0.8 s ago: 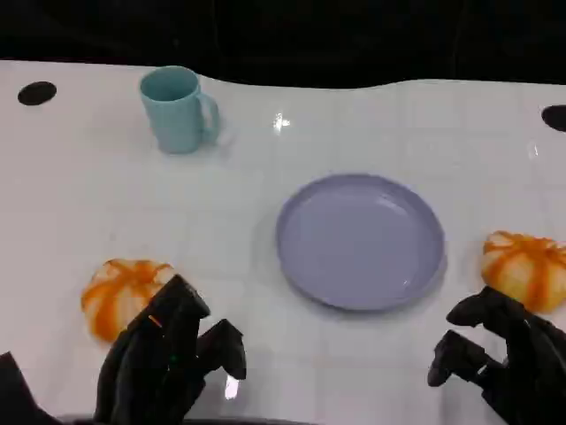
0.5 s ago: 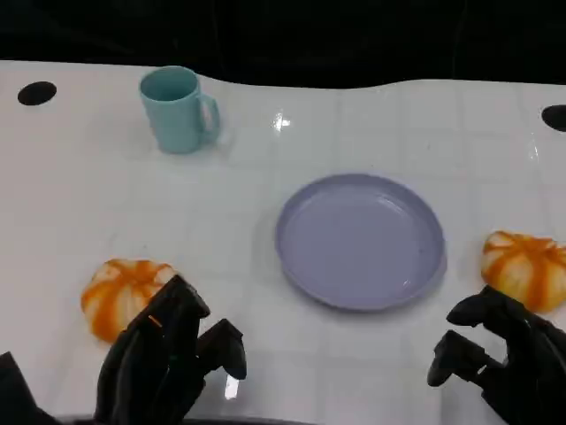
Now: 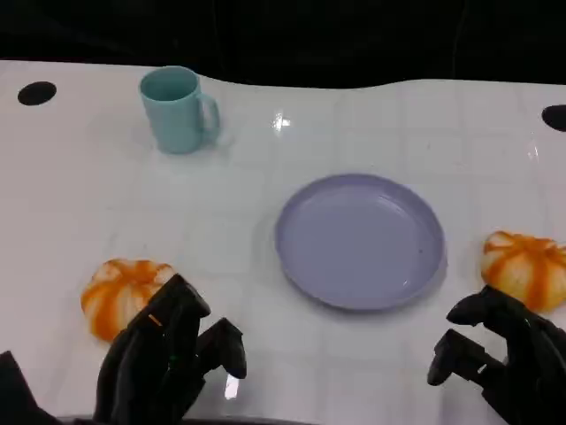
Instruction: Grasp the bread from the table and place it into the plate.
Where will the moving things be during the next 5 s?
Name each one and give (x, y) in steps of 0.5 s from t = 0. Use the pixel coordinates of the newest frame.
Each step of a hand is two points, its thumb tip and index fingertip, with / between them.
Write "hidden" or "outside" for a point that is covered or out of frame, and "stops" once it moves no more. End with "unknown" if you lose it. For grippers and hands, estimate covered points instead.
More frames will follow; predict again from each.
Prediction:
orange-striped bread bun: (134, 301) (134, 301) (134, 301) (134, 301) (134, 301) (136, 301) (141, 290) (144, 271) (166, 238) (219, 186) (285, 183)
left robot hand: (241, 377)/(208, 313) (238, 328)/(251, 276) (199, 339)/(217, 239) (159, 344)/(186, 237) (137, 339)/(171, 246) (134, 329)/(170, 255) (147, 314)/(170, 258) (157, 302)/(164, 259) (180, 272)/(184, 227) (236, 223)/(236, 176) (295, 219)/(301, 171)

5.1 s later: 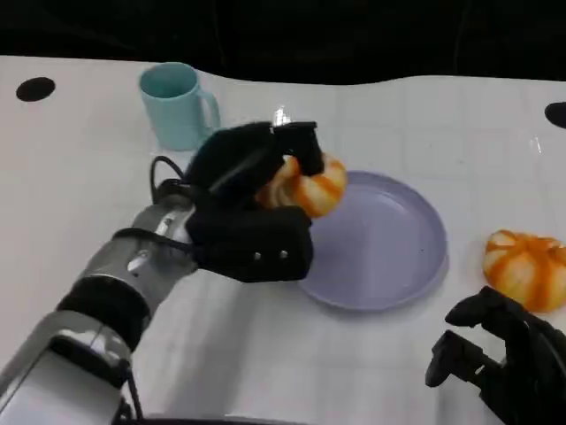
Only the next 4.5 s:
orange-striped bread bun: (298, 185) (328, 203) (358, 221) (360, 240) (357, 251) stops
left robot hand: (306, 220)/(314, 173) (334, 234)/(346, 190) (362, 248)/(377, 207) (366, 251)/(389, 194) (360, 247)/(388, 176) (340, 228)/(370, 158) (299, 253)/(310, 196) (261, 322)/(245, 278) (254, 377)/(219, 317) (243, 381)/(208, 320)

